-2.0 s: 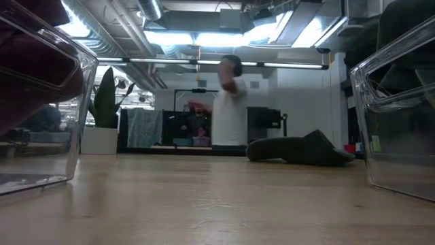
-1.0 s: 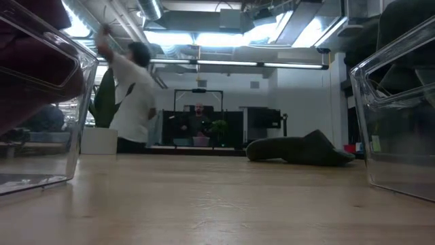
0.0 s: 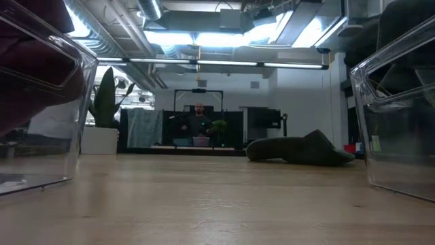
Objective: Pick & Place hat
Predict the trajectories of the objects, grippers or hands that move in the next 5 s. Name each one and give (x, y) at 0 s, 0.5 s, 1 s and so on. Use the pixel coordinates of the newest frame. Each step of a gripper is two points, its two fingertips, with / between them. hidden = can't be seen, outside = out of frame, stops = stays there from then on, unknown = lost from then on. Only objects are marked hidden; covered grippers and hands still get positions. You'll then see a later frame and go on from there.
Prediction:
maroon cap: hidden hidden hidden (71, 6) (67, 8) (65, 14) stops
left gripper: outside outside outside outside outside outside outside outside (97, 34)/(83, 45) (114, 59)/(116, 73) (109, 52)/(105, 63)

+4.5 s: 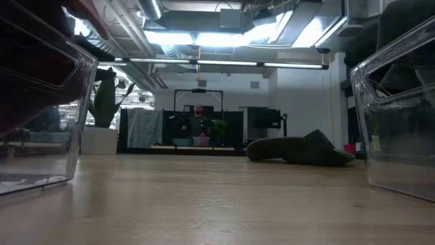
left gripper: (114, 59)/(116, 73) (109, 52)/(105, 63) (105, 44)/(94, 53) (102, 39)/(87, 46) stops

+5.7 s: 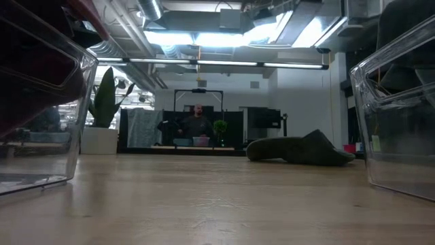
maroon cap: (65, 14) (61, 19) (71, 27) (90, 36) (94, 37) (94, 37) (94, 37) (95, 38) (115, 34) (120, 29) (99, 26)
maroon cap: (35, 63) (35, 67) (48, 84) (68, 112) (72, 117) stops
clear plastic bin: (41, 103) (41, 103) (63, 108) (101, 117) (109, 118) stops

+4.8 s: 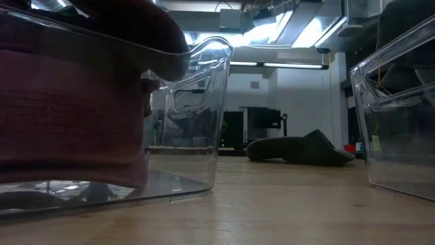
maroon cap: (105, 27) (88, 24) (78, 39) (81, 52) (86, 56) (91, 58) (95, 60) stops
maroon cap: (72, 117) (72, 117) (72, 117) (72, 117) (74, 120) (77, 123) stops
clear plastic bin: (109, 118) (109, 118) (109, 118) (109, 118) (113, 119) (116, 120) stops
left gripper: outside outside (177, 16)/(119, 15) (185, 36)/(127, 34) outside outside outside outside outside outside outside

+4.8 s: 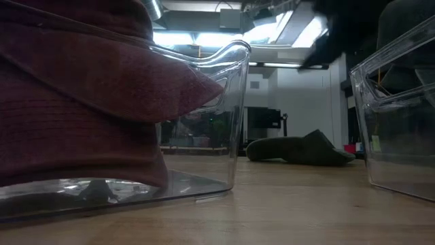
dark green cap: (300, 149) (300, 149) (299, 150) (298, 151) (297, 150) (296, 150) (296, 150) (296, 150) (292, 148) (283, 143) (269, 132)
right gripper: (298, 70)/(306, 67) (322, 120)/(333, 113) (318, 139)/(326, 133) (313, 151)/(320, 147) (305, 148)/(319, 148) (301, 146)/(315, 147) (295, 147)/(308, 148) (290, 149)/(300, 149) (284, 147)/(290, 145) (275, 134)/(282, 132) (266, 110)/(273, 109)

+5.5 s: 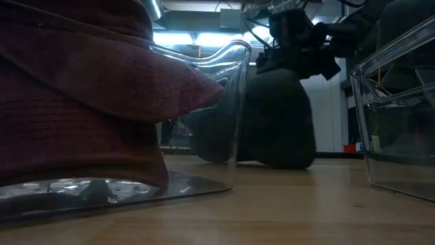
dark green cap: (255, 121) (245, 86) (235, 63) (229, 65) (230, 66) (229, 66) (230, 66) (232, 57) (223, 39) (225, 35) (226, 33)
right gripper: (257, 87)/(264, 86) (247, 45)/(254, 45) (238, 23)/(245, 23) (235, 27)/(241, 27) (235, 27)/(241, 27) (235, 28)/(241, 28) (235, 27)/(242, 27) (238, 20)/(245, 20) (239, 12)/(246, 12) stops

